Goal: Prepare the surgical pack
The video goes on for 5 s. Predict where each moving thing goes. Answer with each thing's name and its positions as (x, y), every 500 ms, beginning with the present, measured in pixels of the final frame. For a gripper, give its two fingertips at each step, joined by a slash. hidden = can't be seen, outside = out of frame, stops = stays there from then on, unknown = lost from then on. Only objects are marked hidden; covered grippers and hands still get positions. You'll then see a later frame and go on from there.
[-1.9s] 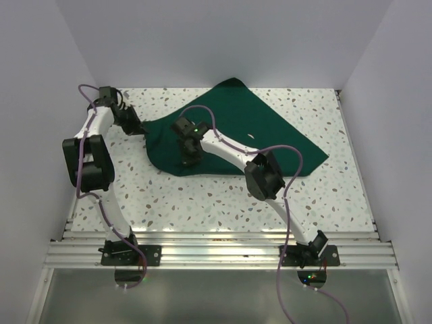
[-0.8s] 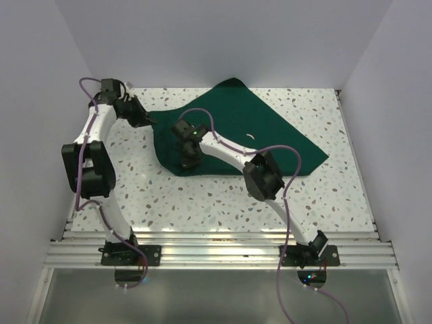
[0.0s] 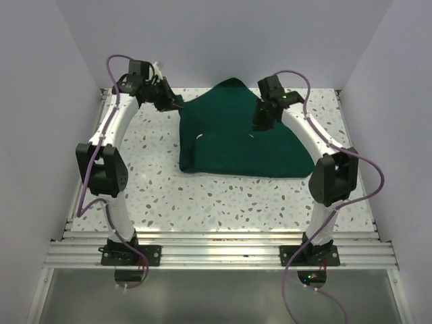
robot's left gripper: (184, 106)/(184, 106) (200, 112)/(200, 112) (218, 118)/(218, 118) (230, 123)/(230, 123) (236, 129)/(236, 128) (225, 131)/(236, 126) (209, 146)/(209, 146) (207, 152)/(207, 152) (197, 126)/(200, 125) (199, 133)/(203, 132) (198, 138)/(202, 138)
robot's right gripper: (253, 130)/(253, 130) (259, 155)/(259, 155) (259, 157)/(259, 157) (258, 159)/(258, 159) (257, 158)/(257, 158) (256, 145)/(256, 145) (264, 168)/(264, 168) (259, 171)/(259, 171) (271, 141)/(282, 145) (306, 157)/(323, 168) (310, 160)/(321, 170)

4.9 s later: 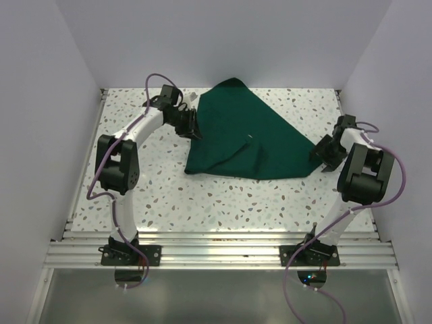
green surgical drape: (246, 136) (244, 135) (239, 134) (229, 131) (224, 131) stops
robot's left gripper: (198, 138)/(202, 138) (198, 138)/(202, 138) (195, 139)/(199, 139) (195, 143)/(199, 142) (195, 144)/(198, 143) (194, 144)/(199, 143) (194, 145)/(199, 143) (192, 145)/(199, 144) (190, 129)/(192, 128) (205, 135)/(206, 134) (203, 146)/(204, 146)
robot's right gripper: (311, 161)/(322, 170) (313, 157)/(314, 158) (291, 139)/(291, 139) (247, 117)/(247, 117) (217, 127)/(217, 127) (214, 132)/(214, 132) (208, 137)/(208, 137) (198, 142)/(204, 142) (210, 140)/(214, 141) (205, 155)/(205, 155) (216, 166)/(216, 166)

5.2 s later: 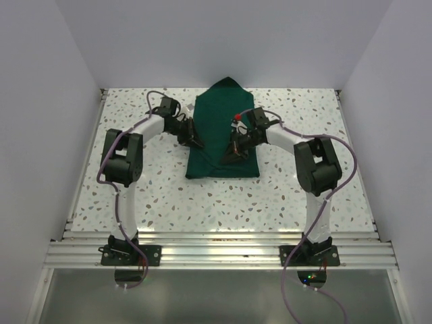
robot's left gripper: (203, 146)/(203, 146) (195, 129)/(201, 127) (199, 124)/(200, 122) (201, 127)/(203, 125) (203, 114)/(204, 111) (194, 100)/(197, 93) (190, 100)/(196, 93) (199, 102)/(205, 97) (200, 102)/(202, 100) (189, 98)/(199, 91) (196, 99)/(208, 95)
robot's right gripper: (221, 162)/(221, 162) (240, 137)/(240, 137) (245, 125)/(246, 126) (243, 126)/(243, 127) (243, 112)/(243, 113) (246, 95)/(248, 99) (257, 92)/(261, 98) (250, 97)/(254, 102) (249, 100)/(250, 101) stops

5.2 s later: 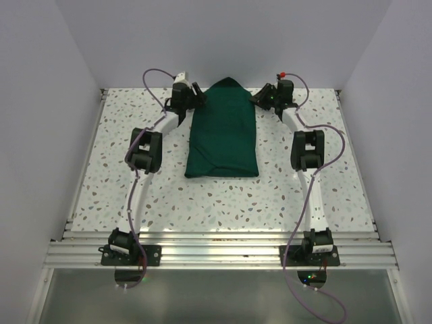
green surgical drape: (223, 131) (223, 131) (223, 131) (223, 131) (222, 130) (222, 134) (222, 138) (222, 143) (222, 149) (223, 155) (223, 158)
robot's left gripper: (195, 101)/(206, 97) (195, 100)/(200, 99) (197, 99)/(199, 98) (197, 100)/(197, 100) (197, 92)/(197, 92) (196, 96)/(197, 96) (194, 99)/(195, 98) (193, 112)/(193, 112) (195, 124)/(195, 124) (195, 148)/(195, 148) (196, 158)/(198, 158)
robot's right gripper: (250, 100)/(252, 102) (249, 98)/(253, 102) (249, 99)/(253, 101) (251, 101)/(251, 101) (250, 96)/(250, 96) (250, 95)/(250, 95) (250, 101)/(250, 101) (252, 115)/(252, 115) (254, 128)/(255, 128) (256, 150)/(256, 150) (255, 152)/(260, 155)

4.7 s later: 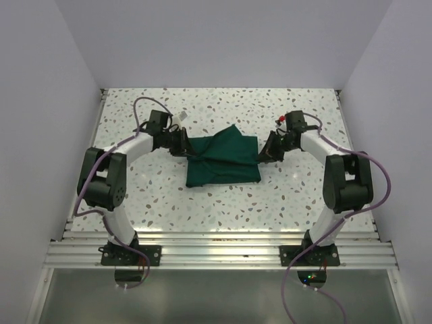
green surgical drape: (223, 158) (223, 159) (223, 159) (223, 159) (221, 163) (220, 169) (220, 173) (218, 175) (215, 176) (212, 172) (207, 164)
robot's left gripper: (196, 155)/(196, 155) (196, 159)/(198, 158) (196, 159)/(199, 159) (196, 161)/(199, 160) (178, 162)/(192, 159) (166, 145)/(184, 141) (181, 151)/(190, 149) (203, 166)/(206, 165) (188, 180)/(193, 179) (174, 167)/(191, 166) (173, 159)/(191, 160)
robot's right gripper: (256, 160)/(256, 160) (247, 127)/(258, 132) (224, 126)/(233, 129) (223, 134)/(225, 134) (219, 142)/(219, 142) (219, 191)/(220, 191) (222, 193)/(230, 192) (238, 171)/(241, 172) (258, 185)/(260, 186) (250, 202)/(252, 203) (238, 183)/(240, 185)

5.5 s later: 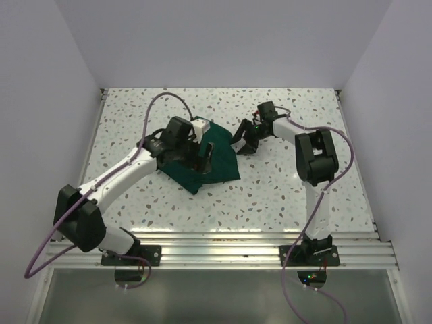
robot's left gripper: (190, 161)/(210, 169) (190, 164)/(209, 173) (196, 168)/(209, 175) (202, 172)/(202, 172) (199, 168)/(207, 172) (199, 176)/(206, 180) (201, 176)/(201, 176) (203, 171)/(203, 171) (203, 167)/(203, 167) (204, 165)/(204, 165) (206, 164)/(206, 164)
robot's right gripper: (229, 145)/(237, 153) (254, 166)/(267, 175) (252, 169)/(265, 177) (233, 168)/(244, 175) (221, 159)/(229, 166) (222, 162)/(230, 169) (221, 163)/(229, 170) (216, 159)/(221, 164) (214, 160)/(215, 160) (199, 153)/(199, 153) (198, 150)/(198, 150)

